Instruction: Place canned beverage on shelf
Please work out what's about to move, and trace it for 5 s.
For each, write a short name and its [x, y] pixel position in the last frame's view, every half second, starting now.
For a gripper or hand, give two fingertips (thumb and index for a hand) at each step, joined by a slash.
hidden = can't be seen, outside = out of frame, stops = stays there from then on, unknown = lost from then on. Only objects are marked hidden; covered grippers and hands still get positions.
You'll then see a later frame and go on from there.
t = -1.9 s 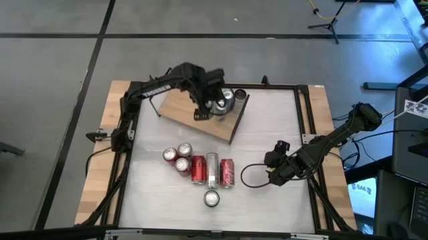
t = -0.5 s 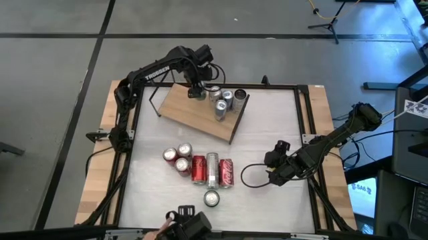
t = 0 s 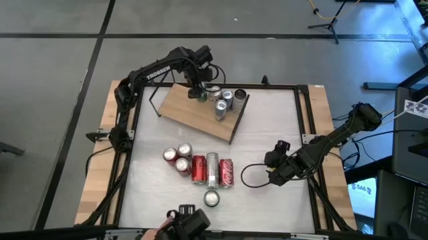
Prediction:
human hand: [160, 237]/[172, 217] [160, 236]/[173, 216] [163, 235]/[177, 213] [165, 236]/[178, 215] [164, 236]/[174, 219] [164, 237]/[173, 221] [165, 237]/[173, 221] [165, 237]/[175, 222] [163, 238]/[173, 224] [156, 239]/[163, 230] outside
robot's left gripper: [201, 84]/[200, 94] [200, 87]/[200, 97] [204, 85]/[203, 97] [204, 87]/[203, 99] [202, 85]/[202, 98] [203, 87]/[204, 99] [203, 87]/[204, 99] [203, 86]/[204, 100] [202, 85]/[202, 100] [198, 82]/[199, 97] [190, 83]/[192, 99]

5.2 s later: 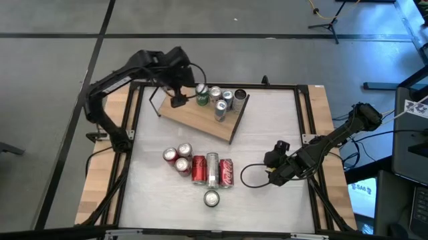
robot's left gripper: [186, 83]/[188, 100] [178, 93]/[182, 111] [174, 100]/[182, 117] [179, 102]/[186, 119] stops
robot's right gripper: [265, 170]/[269, 154] [257, 175]/[262, 159] [243, 178]/[249, 166] [238, 172]/[245, 165] [230, 173]/[242, 167] [222, 173]/[236, 169] [221, 174]/[236, 170] stops

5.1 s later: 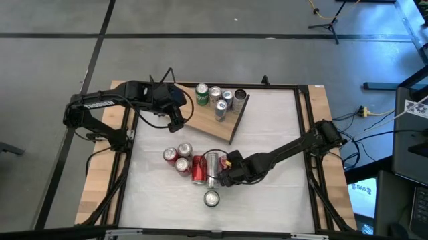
red Coca-Cola can: [226, 169] [243, 153] [254, 146] [249, 154] [244, 158] [240, 160] [235, 160] [230, 161] stops
robot's left gripper: [179, 102]/[186, 119] [179, 102]/[186, 119] [181, 102]/[187, 119] [185, 100]/[192, 117] [190, 98]/[197, 114] [203, 107]/[211, 122] [217, 122]/[225, 137] [214, 138]/[225, 151] [218, 149]/[230, 158] [219, 150]/[232, 159] [219, 153]/[232, 161]
robot's right gripper: [224, 174]/[234, 169] [238, 162]/[248, 156] [253, 150]/[260, 140] [242, 166]/[241, 155] [239, 166]/[240, 153] [234, 167]/[235, 153] [227, 167]/[229, 154] [224, 167]/[226, 155] stops

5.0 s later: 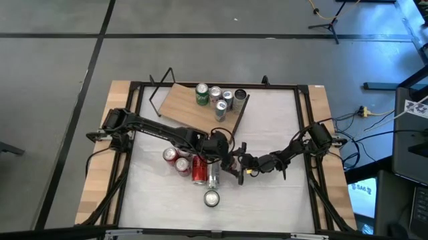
red Coca-Cola can: [228, 161] [228, 161] [228, 160] [228, 160] [228, 159] [220, 150] [207, 137] [201, 119] [193, 106] [186, 96] [186, 89]
robot's left gripper: [219, 153]/[232, 161] [222, 154]/[231, 161] [222, 153]/[231, 160] [222, 153]/[231, 160] [222, 152]/[231, 160] [220, 150]/[227, 159] [206, 134]/[209, 147] [199, 114]/[199, 126] [190, 96]/[191, 108] [186, 90]/[187, 101] [185, 81]/[186, 92]
robot's right gripper: [222, 167]/[224, 154] [222, 167]/[224, 154] [222, 168]/[224, 154] [222, 168]/[224, 155] [222, 171]/[224, 155] [230, 173]/[230, 156] [234, 176]/[232, 159] [234, 176]/[232, 159] [234, 176]/[232, 159] [234, 176]/[232, 160] [232, 169]/[233, 152]

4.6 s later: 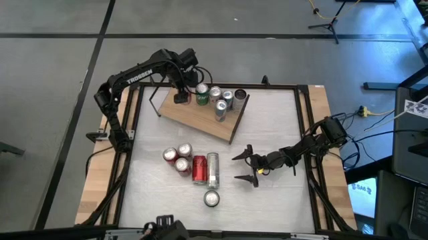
robot's right gripper: [234, 176]/[232, 160] [232, 167]/[234, 151] stops

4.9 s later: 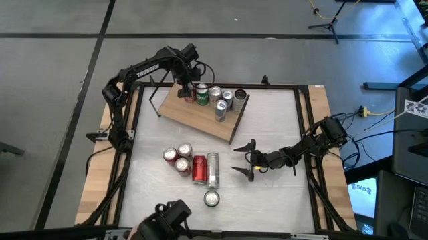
robot's left gripper: [192, 84]/[191, 97] [193, 85]/[192, 99] [191, 80]/[190, 95] [187, 73]/[187, 89] [174, 86]/[176, 100] [164, 113]/[168, 128] [169, 123]/[172, 139] [177, 126]/[177, 144] stops
robot's right gripper: [232, 166]/[234, 150] [232, 166]/[234, 150] [232, 167]/[234, 150] [231, 167]/[233, 151] [229, 184]/[224, 167] [218, 185]/[216, 173] [204, 189]/[206, 176] [205, 168]/[216, 158] [209, 167]/[223, 160] [208, 174]/[222, 169] [207, 175]/[221, 171]

